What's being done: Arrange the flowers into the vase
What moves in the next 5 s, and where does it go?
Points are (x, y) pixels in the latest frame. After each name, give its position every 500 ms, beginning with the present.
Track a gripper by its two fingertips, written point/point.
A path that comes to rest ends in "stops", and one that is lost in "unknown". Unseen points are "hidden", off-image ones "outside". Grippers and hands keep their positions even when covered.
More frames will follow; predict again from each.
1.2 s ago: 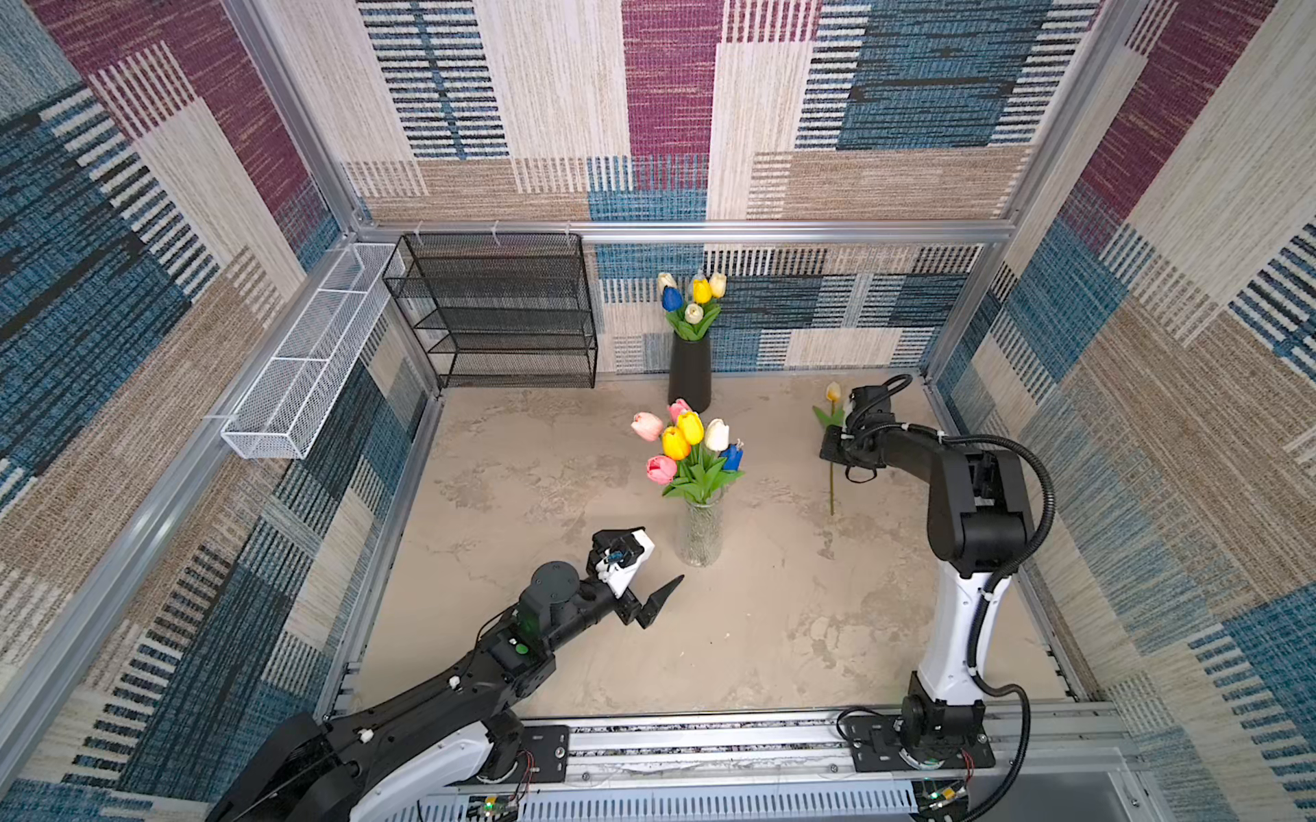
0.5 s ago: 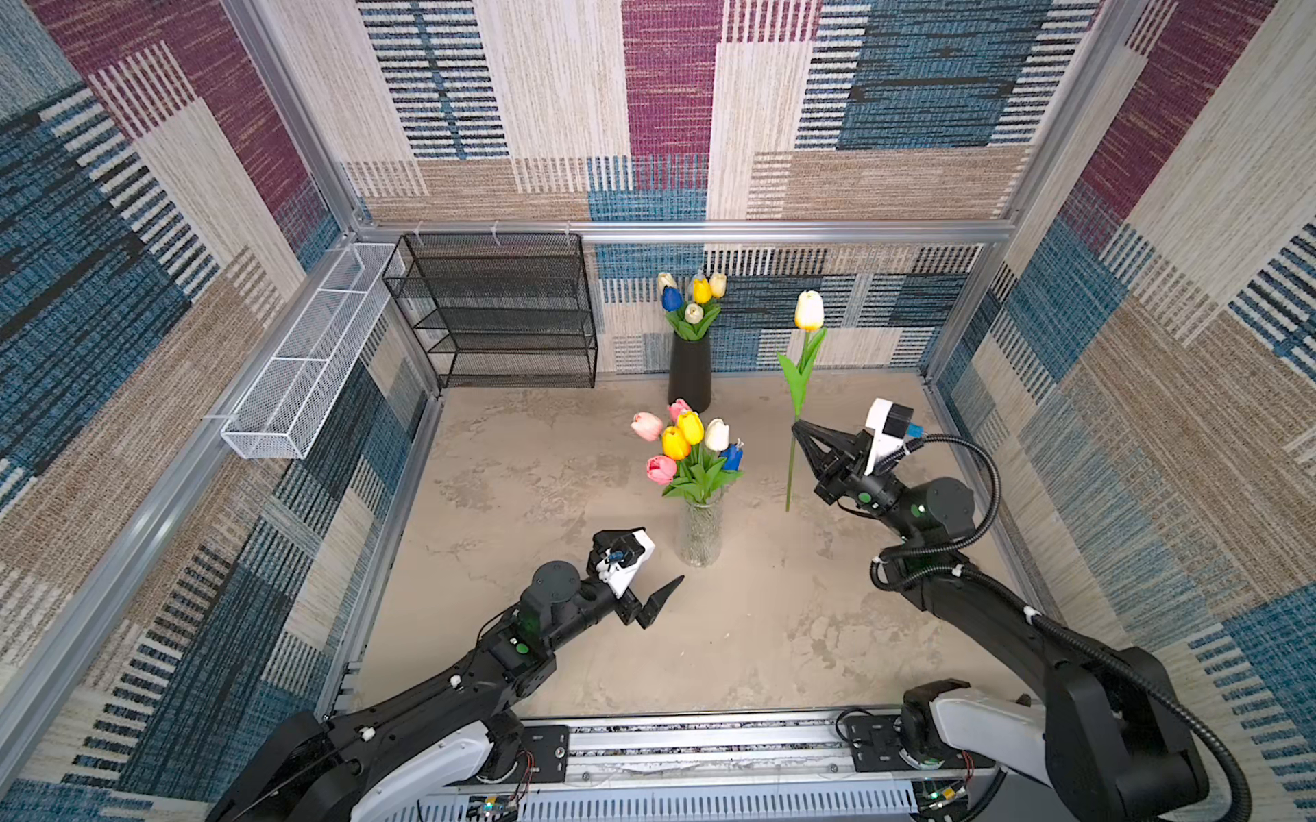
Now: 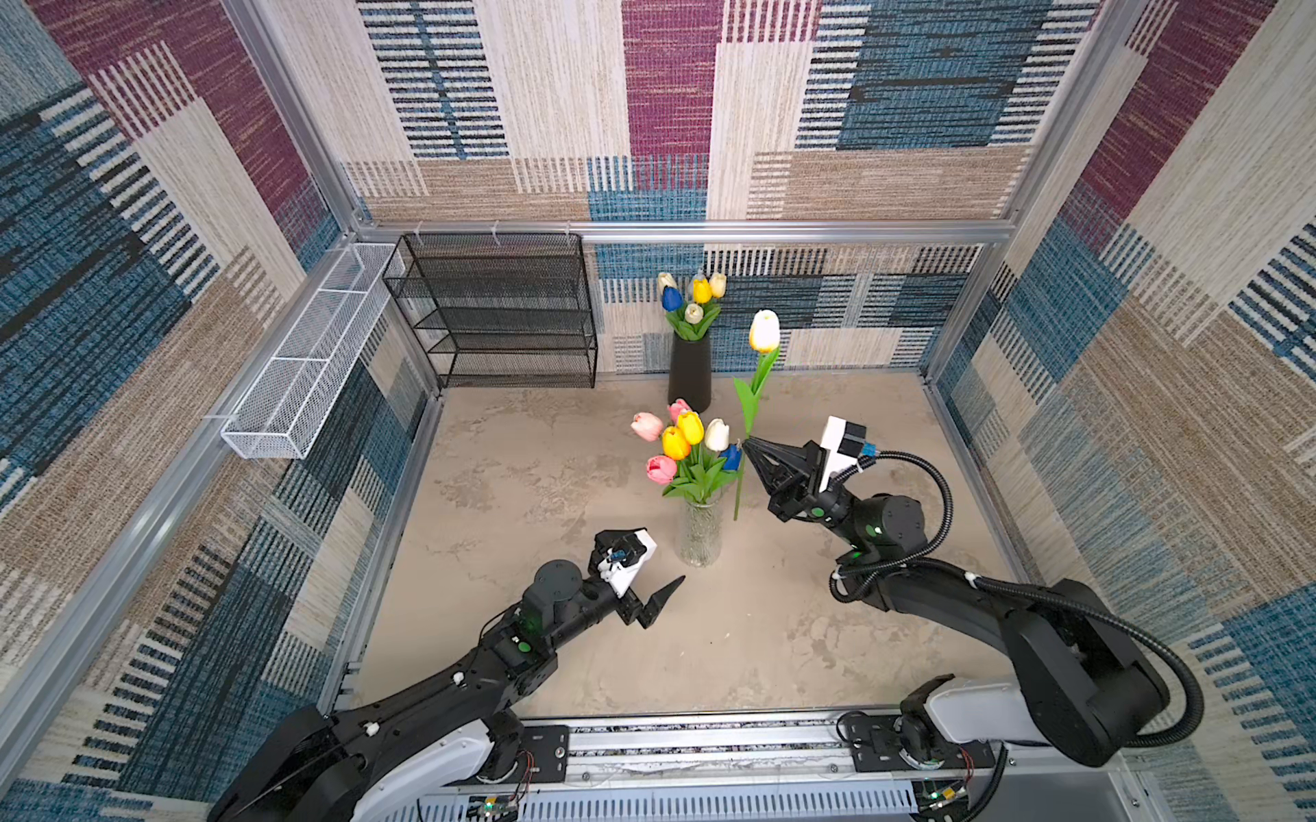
cream-white tulip: (753, 401) (739, 397) (727, 401) (723, 435) (731, 453) (734, 455) (718, 467) (714, 483) (714, 485) (714, 485) (736, 446)
clear glass vase: (701, 532) (701, 532) (701, 532) (701, 532) (701, 532) (701, 532) (701, 532) (701, 532) (701, 532) (701, 532) (718, 495)
bunch of pink, yellow, white and blue tulips: (691, 456) (691, 456) (691, 456) (691, 456) (692, 458) (693, 458) (691, 457) (695, 458) (693, 456) (693, 456) (719, 416)
robot's right gripper: (746, 442)/(746, 441) (730, 424)/(730, 423) (725, 439)/(726, 438) (726, 460)/(727, 459) (718, 469)/(725, 456) (729, 455)/(732, 450) (716, 473)/(718, 470) (714, 491)/(720, 482) (726, 502)/(747, 471) (704, 527)/(732, 484) (684, 513)/(699, 486)

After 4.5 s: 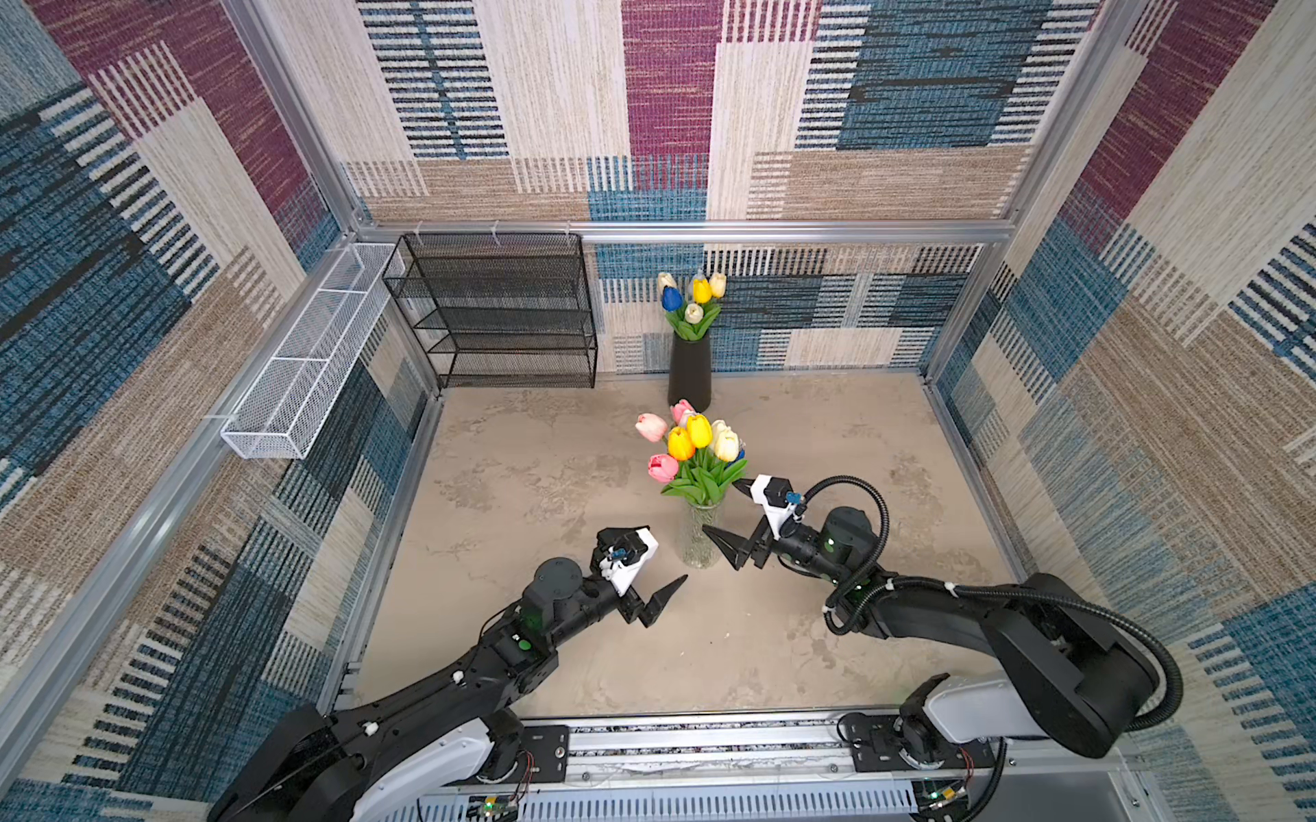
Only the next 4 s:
cream-white tulip: (714, 485) (736, 446) (758, 407) (782, 356) (779, 341) stops
clear glass vase: (701, 532) (718, 495) (735, 458) (759, 403) (757, 387) stops
bunch of pink, yellow, white and blue tulips: (693, 456) (719, 416) (745, 376) (772, 326) (770, 314) stops
robot's left gripper: (648, 530)/(685, 576) (648, 530)/(685, 576) (650, 514)/(690, 558) (666, 486)/(708, 529) (665, 488)/(707, 530) (633, 459)/(680, 493) (508, 493)/(565, 493) (485, 518)/(539, 511) (485, 476)/(539, 473)
robot's right gripper: (704, 527)/(732, 484) (684, 513)/(699, 486) (719, 440)/(743, 419) (769, 352)/(796, 340) (751, 353)/(774, 342) (749, 348)/(784, 328) (795, 399)/(846, 386) (853, 486)/(911, 490) (854, 476)/(908, 479)

